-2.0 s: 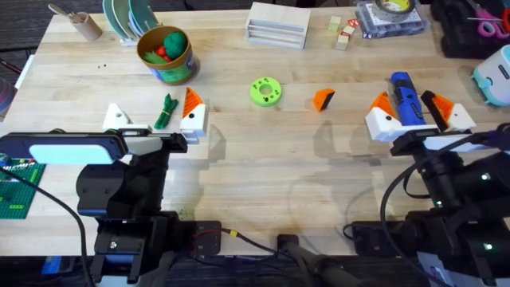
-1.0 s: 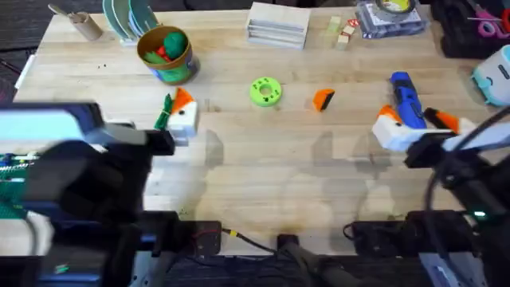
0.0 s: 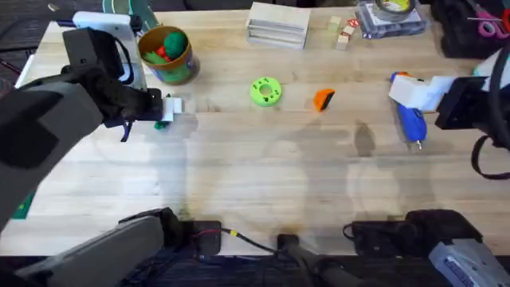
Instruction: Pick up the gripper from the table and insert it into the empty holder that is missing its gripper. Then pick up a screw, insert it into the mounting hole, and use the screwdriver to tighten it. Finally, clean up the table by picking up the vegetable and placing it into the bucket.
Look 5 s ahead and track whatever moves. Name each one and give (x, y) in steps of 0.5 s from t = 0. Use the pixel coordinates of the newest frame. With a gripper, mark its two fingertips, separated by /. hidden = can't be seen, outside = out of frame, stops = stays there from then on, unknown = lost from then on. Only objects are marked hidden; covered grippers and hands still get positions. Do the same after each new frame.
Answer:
left gripper: (120, 106)/(177, 104) (94, 96)/(157, 91) (22, 60)/(121, 41) (0, 49)/(122, 31) (22, 44)/(160, 50) (80, 55)/(193, 65) (128, 79)/(216, 87) (143, 89)/(223, 98) (158, 97)/(231, 108) (168, 95)/(239, 112) (168, 95)/(239, 112)
right gripper: (396, 73)/(409, 75) (396, 73)/(409, 75) (396, 75)/(408, 77) (391, 91)/(403, 93) (383, 131)/(394, 132) (382, 147)/(393, 148) stops

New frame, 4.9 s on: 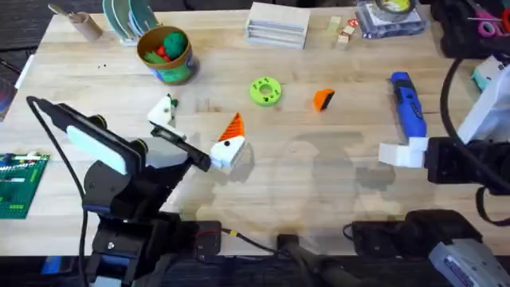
orange gripper fingertip with black pad: (323, 100) (323, 100) (323, 100) (323, 100) (323, 100) (323, 100) (323, 100) (323, 100) (323, 99) (324, 97) (335, 65)
left gripper: (168, 95)/(239, 112) (168, 95)/(239, 112) (179, 97)/(248, 121) (190, 99)/(256, 130) (195, 101)/(259, 134) (197, 103)/(260, 135) (197, 103)/(260, 135) (199, 104)/(262, 138) (204, 106)/(265, 144) stops
right gripper: (382, 147)/(393, 148) (382, 147)/(393, 148) (382, 147)/(393, 148) (382, 147)/(393, 148) (382, 147)/(393, 148) (383, 119)/(394, 118) (353, 102)/(368, 96) (328, 97)/(345, 87) (319, 103)/(334, 93) (322, 99)/(332, 93) (335, 65)/(343, 61)

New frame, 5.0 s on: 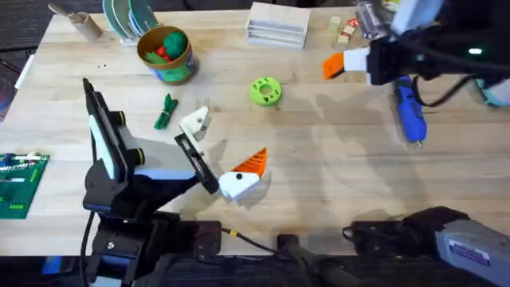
orange gripper fingertip with black pad: (335, 65) (269, 96) (238, 113) (228, 118) (217, 119) (211, 120) (205, 120) (202, 119) (205, 120) (216, 125) (218, 127)
left gripper: (207, 107)/(266, 147) (210, 109)/(268, 151) (211, 109)/(269, 153) (207, 108)/(266, 149) (202, 106)/(262, 142) (201, 106)/(261, 141) (198, 106)/(260, 138) (194, 104)/(257, 134) (198, 106)/(259, 138) (230, 115)/(267, 151) (242, 119)/(269, 154)
right gripper: (335, 65)/(343, 61) (273, 90)/(277, 96) (242, 104)/(245, 113) (230, 107)/(234, 116) (218, 108)/(222, 117) (210, 109)/(215, 118) (202, 109)/(207, 117) (197, 108)/(202, 116) (200, 108)/(205, 117) (212, 110)/(217, 120) (235, 68)/(247, 81)

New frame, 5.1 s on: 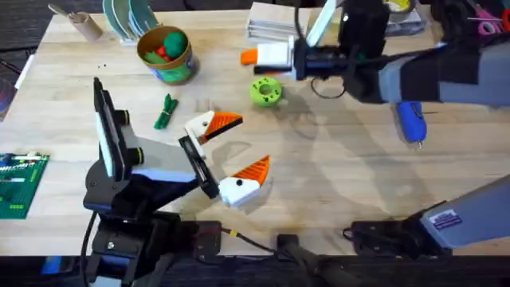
right gripper: (241, 58)/(254, 71) (253, 77)/(267, 80) (253, 101)/(264, 97) (253, 105)/(264, 99) (254, 108)/(264, 100) (256, 106)/(266, 98) (258, 105)/(267, 97) (262, 103)/(267, 98) (263, 100)/(267, 97) (261, 98)/(268, 92) (261, 98)/(267, 92)

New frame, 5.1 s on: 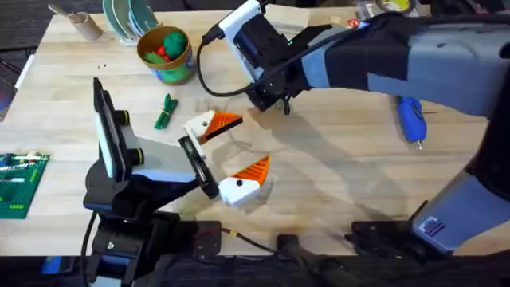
right gripper: (262, 98)/(267, 93) (261, 97)/(265, 93) (261, 96)/(265, 92) (261, 95)/(265, 92) (261, 83)/(264, 80) (250, 79)/(253, 75) (236, 85)/(239, 82) (218, 112)/(221, 109) (213, 120)/(216, 117) (211, 122)/(214, 119) (207, 124)/(210, 120)

